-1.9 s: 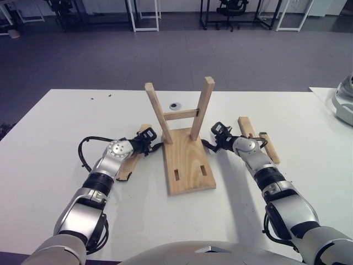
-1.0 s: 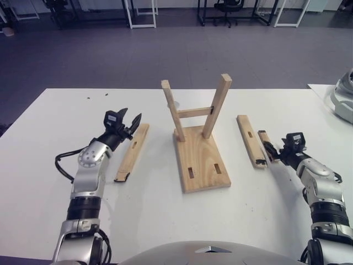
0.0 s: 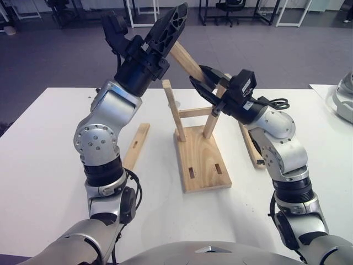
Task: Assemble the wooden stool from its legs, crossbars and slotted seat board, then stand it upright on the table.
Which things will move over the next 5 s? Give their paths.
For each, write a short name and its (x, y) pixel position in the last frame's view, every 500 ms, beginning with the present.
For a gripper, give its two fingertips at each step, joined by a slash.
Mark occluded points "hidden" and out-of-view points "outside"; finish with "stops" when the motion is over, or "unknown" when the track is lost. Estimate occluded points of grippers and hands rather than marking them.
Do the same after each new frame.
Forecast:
short wooden crossbar: (189, 65) (199, 54) (189, 66) (174, 95) (159, 120) (149, 134) (114, 132) (120, 132) (123, 132) (114, 133) (109, 133)
slotted wooden leg: (133, 152) (133, 152) (133, 152) (133, 152) (133, 152) (133, 152) (133, 152) (133, 152) (133, 152) (124, 151) (117, 151)
left gripper: (178, 8)/(187, 3) (171, 4)/(180, 1) (173, 20)/(181, 16) (160, 64)/(168, 61) (147, 103)/(155, 100) (140, 119)/(147, 117) (106, 120)/(113, 119) (113, 121)/(118, 119) (117, 121)/(123, 119) (117, 137)/(123, 137) (114, 145)/(125, 147)
right gripper: (189, 76)/(199, 65) (197, 66)/(209, 55) (189, 73)/(200, 60) (204, 103)/(214, 89) (218, 130)/(226, 117) (225, 149)/(233, 138) (223, 159)/(230, 147) (222, 156)/(228, 145) (220, 157)/(227, 146) (220, 154)/(227, 143) (219, 152)/(226, 141)

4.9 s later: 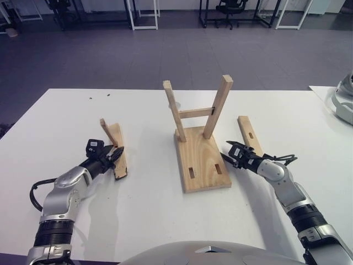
wooden stool seat with two legs and crossbar: (200, 144) (200, 144) (200, 144) (200, 144) (200, 144) (200, 144) (200, 144) (196, 144) (195, 138) (194, 133) (194, 133)
short wooden crossbar: (109, 133) (109, 133) (112, 129) (145, 68) (183, 57) (226, 121) (237, 140) (217, 143) (214, 140) (211, 137) (211, 137)
slotted wooden leg: (117, 151) (117, 151) (121, 144) (168, 80) (211, 67) (249, 128) (259, 147) (247, 139) (242, 132) (237, 126) (237, 126)
left gripper: (114, 145)/(124, 147) (111, 147)/(131, 149) (110, 150)/(124, 151) (145, 90)/(160, 101) (162, 71)/(180, 88) (153, 114)/(177, 131) (143, 120)/(170, 135) (145, 121)/(172, 137) (146, 121)/(172, 137) (147, 121)/(173, 136) (143, 117)/(169, 131)
right gripper: (220, 152)/(226, 141) (219, 151)/(226, 140) (216, 142)/(226, 134) (216, 53)/(229, 50) (227, 27)/(242, 27) (256, 93)/(267, 95) (267, 116)/(277, 119) (244, 109)/(253, 108) (237, 98)/(249, 96) (231, 87)/(246, 83) (238, 118)/(253, 116)

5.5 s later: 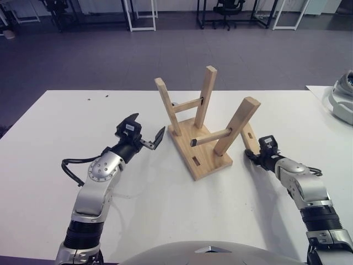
wooden stool seat with two legs and crossbar: (194, 133) (194, 133) (194, 133) (194, 133) (194, 133) (188, 131) (181, 130) (178, 130) (179, 130) stops
short wooden crossbar: (211, 137) (211, 137) (211, 137) (211, 137) (211, 137) (194, 137) (179, 137) (175, 137) (175, 137) (177, 137) (180, 138)
slotted wooden leg: (237, 126) (237, 126) (237, 126) (237, 126) (237, 126) (222, 130) (207, 133) (203, 134) (204, 135) (205, 134) (208, 135)
slotted wooden leg: (251, 141) (227, 82) (204, 22) (199, 11) (142, 79) (129, 131) (138, 137) (140, 132) (145, 131) (149, 129) (151, 131)
left gripper: (139, 113)/(165, 126) (140, 62)/(162, 69) (142, 10)/(159, 11) (152, 0)/(168, 0) (120, 61)/(131, 59) (117, 112)/(124, 109) (128, 121)/(135, 118) (133, 116)/(140, 113) (142, 115)/(149, 112) (149, 115)/(160, 114) (142, 78)/(161, 79)
right gripper: (245, 150)/(260, 148) (226, 97)/(243, 84) (206, 45)/(225, 20) (201, 36)/(221, 10) (233, 94)/(248, 77) (223, 143)/(233, 130) (203, 154)/(212, 142) (201, 152)/(210, 139) (200, 151)/(209, 138) (206, 143)/(216, 130) (230, 89)/(244, 81)

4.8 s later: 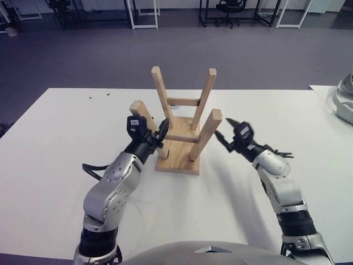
wooden stool seat with two legs and crossbar: (181, 128) (183, 129) (184, 130) (184, 131) (184, 131) (182, 132) (182, 143) (183, 153) (191, 155) (197, 154) (197, 156)
short wooden crossbar: (178, 137) (183, 140) (184, 140) (185, 140) (184, 141) (176, 142) (163, 147) (150, 152) (153, 145) (163, 137) (166, 138)
slotted wooden leg: (206, 134) (212, 135) (214, 135) (214, 135) (212, 136) (204, 140) (184, 154) (163, 168) (157, 164) (159, 150) (160, 136)
slotted wooden leg: (149, 129) (154, 134) (155, 135) (156, 135) (155, 135) (149, 133) (142, 133) (135, 133) (146, 125) (160, 121) (162, 129)
left gripper: (153, 117)/(168, 118) (127, 20)/(150, 20) (141, 33)/(161, 39) (156, 59)/(172, 70) (137, 55)/(156, 66) (63, 40)/(89, 48) (81, 90)/(101, 100) (99, 141)/(112, 152) (123, 158)/(134, 168) (139, 160)/(150, 166) (136, 169)/(148, 177)
right gripper: (214, 130)/(226, 118) (253, 28)/(272, 24) (233, 35)/(250, 32) (210, 65)/(224, 61) (205, 89)/(217, 84) (205, 112)/(215, 104) (208, 130)/(216, 120) (211, 147)/(218, 136) (219, 158)/(227, 147) (228, 164)/(237, 152) (233, 167)/(241, 154)

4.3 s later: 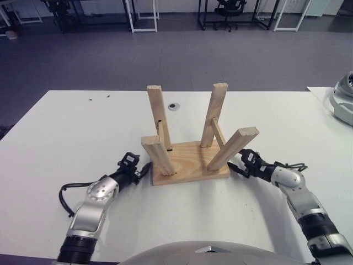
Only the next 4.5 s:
wooden stool seat with two legs and crossbar: (197, 153) (197, 155) (197, 158) (196, 159) (197, 156) (197, 151) (188, 155) (195, 147) stops
short wooden crossbar: (162, 136) (165, 137) (168, 138) (169, 139) (167, 140) (159, 146) (147, 159) (157, 161) stops
slotted wooden leg: (158, 155) (159, 142) (160, 128) (160, 122) (158, 119) (154, 117) (148, 138) (161, 144) stops
slotted wooden leg: (159, 118) (161, 125) (164, 133) (164, 136) (163, 136) (159, 148) (141, 194) (151, 186) stops
left gripper: (140, 156)/(152, 162) (137, 165)/(149, 173) (134, 175)/(146, 183) (131, 167)/(141, 180) (146, 158)/(155, 172) (141, 153)/(150, 164) (119, 148)/(123, 143) (120, 128)/(130, 124) (89, 125)/(110, 125) (103, 114)/(124, 114)
right gripper: (227, 162)/(236, 151) (231, 166)/(240, 153) (235, 169)/(243, 155) (238, 171)/(246, 155) (227, 174)/(236, 155) (240, 161)/(250, 148) (260, 143)/(261, 143) (264, 127)/(278, 112) (265, 124)/(287, 125) (263, 115)/(286, 115)

